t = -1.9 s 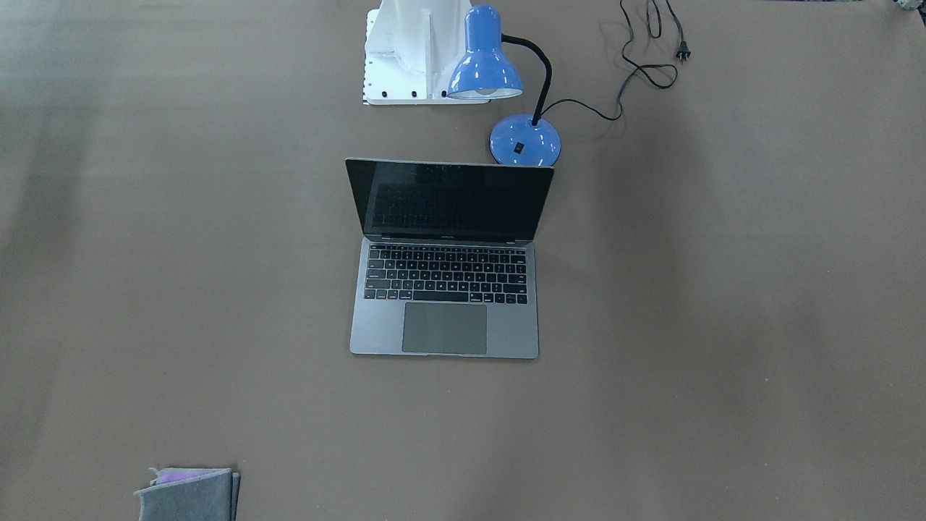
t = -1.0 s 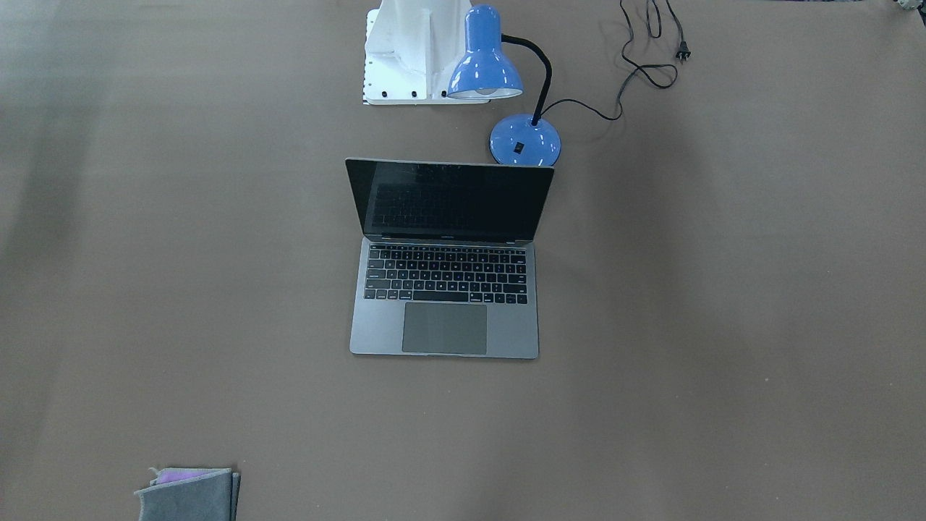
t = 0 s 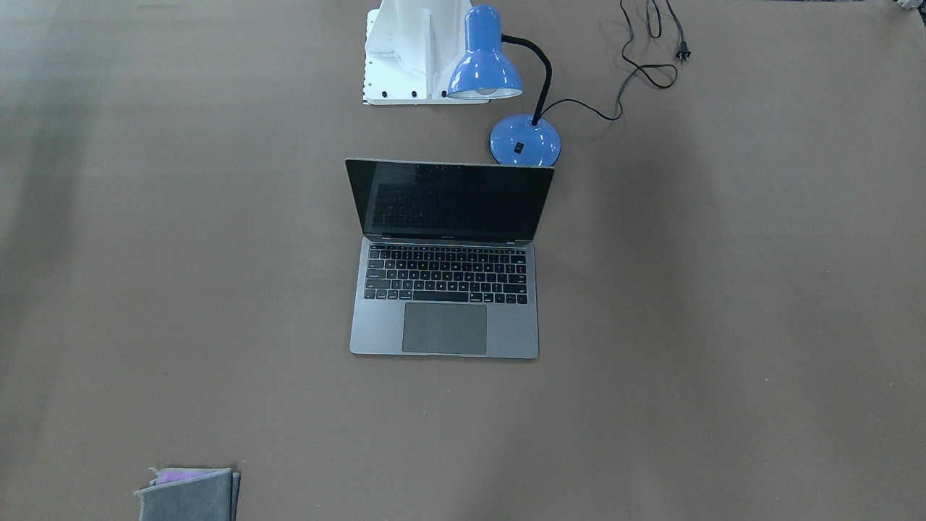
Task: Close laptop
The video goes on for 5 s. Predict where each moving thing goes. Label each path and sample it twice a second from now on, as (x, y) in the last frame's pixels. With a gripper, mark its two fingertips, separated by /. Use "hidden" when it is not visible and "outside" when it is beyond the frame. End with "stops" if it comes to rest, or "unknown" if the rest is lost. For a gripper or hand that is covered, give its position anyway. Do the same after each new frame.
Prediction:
robot's left gripper: outside outside/(901, 188) (810, 219)/(763, 185) (687, 194)/(652, 159) (599, 176)/(583, 159) (545, 153)/(545, 153) (533, 151)/(533, 151) (530, 150)/(530, 150) (530, 153)/(530, 153) (531, 175)/(531, 175) (540, 205)/(540, 205)
robot's right gripper: outside outside (52, 168)/(8, 186) (160, 140)/(132, 155) (215, 116)/(215, 116) (285, 120)/(285, 120) (339, 136)/(339, 136) (367, 137)/(367, 137) (369, 152)/(369, 152) (363, 173)/(363, 173) (365, 200)/(365, 200)

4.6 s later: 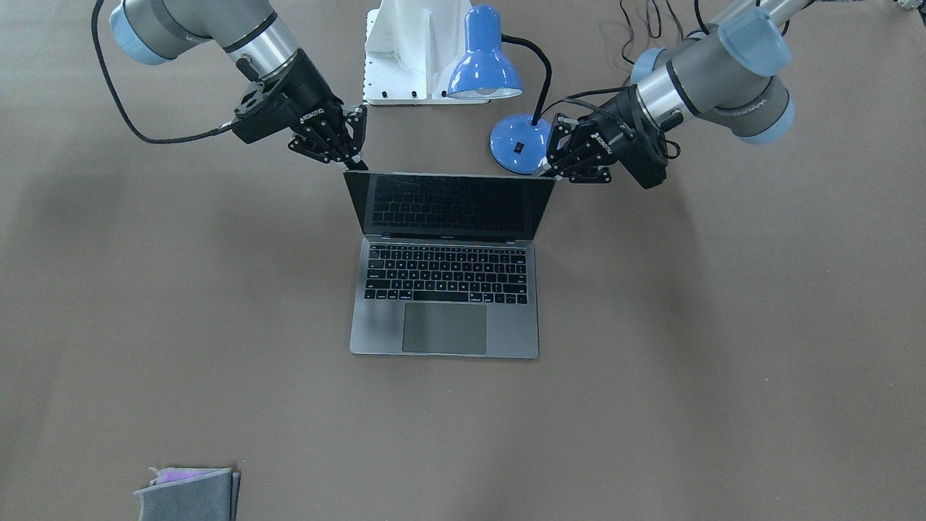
silver laptop: (447, 263) (446, 274) (445, 285) (444, 296) stops
robot's left gripper: (533, 180)/(533, 180) (539, 210)/(539, 210) (536, 251)/(536, 251) (545, 307)/(545, 307) (542, 319)/(542, 319) (559, 324)/(559, 324) (578, 335)/(578, 335) (610, 325)/(597, 320) (776, 301)/(716, 279) outside/(923, 234) outside
robot's right gripper: (364, 176)/(364, 176) (365, 207)/(365, 207) (362, 256)/(362, 256) (357, 289)/(357, 289) (356, 298)/(356, 298) (358, 296)/(358, 296) (357, 296)/(357, 296) (312, 317)/(304, 317) (208, 314)/(158, 317) (9, 262)/outside outside

